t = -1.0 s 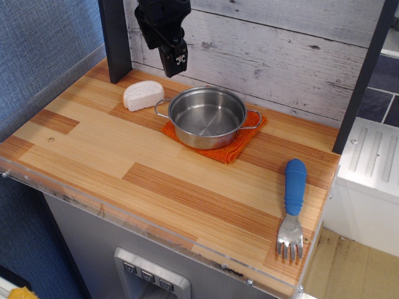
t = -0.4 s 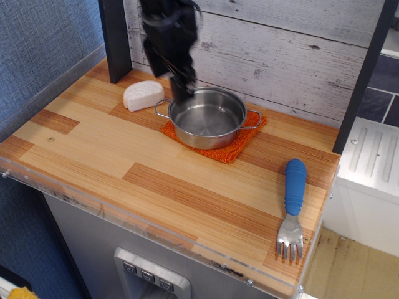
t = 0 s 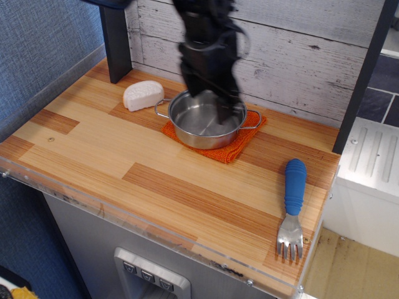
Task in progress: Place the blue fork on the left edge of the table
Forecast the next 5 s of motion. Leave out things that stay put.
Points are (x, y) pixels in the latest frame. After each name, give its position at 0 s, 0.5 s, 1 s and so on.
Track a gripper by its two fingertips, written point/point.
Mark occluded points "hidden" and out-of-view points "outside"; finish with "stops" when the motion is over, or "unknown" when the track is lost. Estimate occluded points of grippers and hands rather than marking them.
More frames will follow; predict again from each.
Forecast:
blue-handled fork: (292, 208) (292, 208) (292, 208) (292, 208) (291, 209) (289, 209) (282, 214) (272, 194) (259, 153) (180, 112) (134, 110)
black robot gripper: (194, 95)/(222, 122) (239, 111)/(278, 137) (263, 135)/(307, 160) (264, 162)/(308, 186) (273, 174)/(315, 195) (285, 177)/(313, 191) (281, 181)/(307, 195) (275, 162)/(300, 176) (264, 118)/(291, 131) (188, 77)/(212, 89) (141, 79)/(163, 90)

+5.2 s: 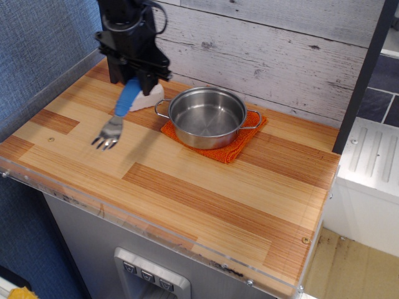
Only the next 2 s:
blue-handled fork: (119, 113) (91, 113) (82, 123) (87, 128) (92, 133)
black robot gripper: (125, 85)/(147, 95) (97, 85)/(118, 95) (88, 96)/(108, 105) (89, 99)/(115, 112) (90, 103)/(122, 118)

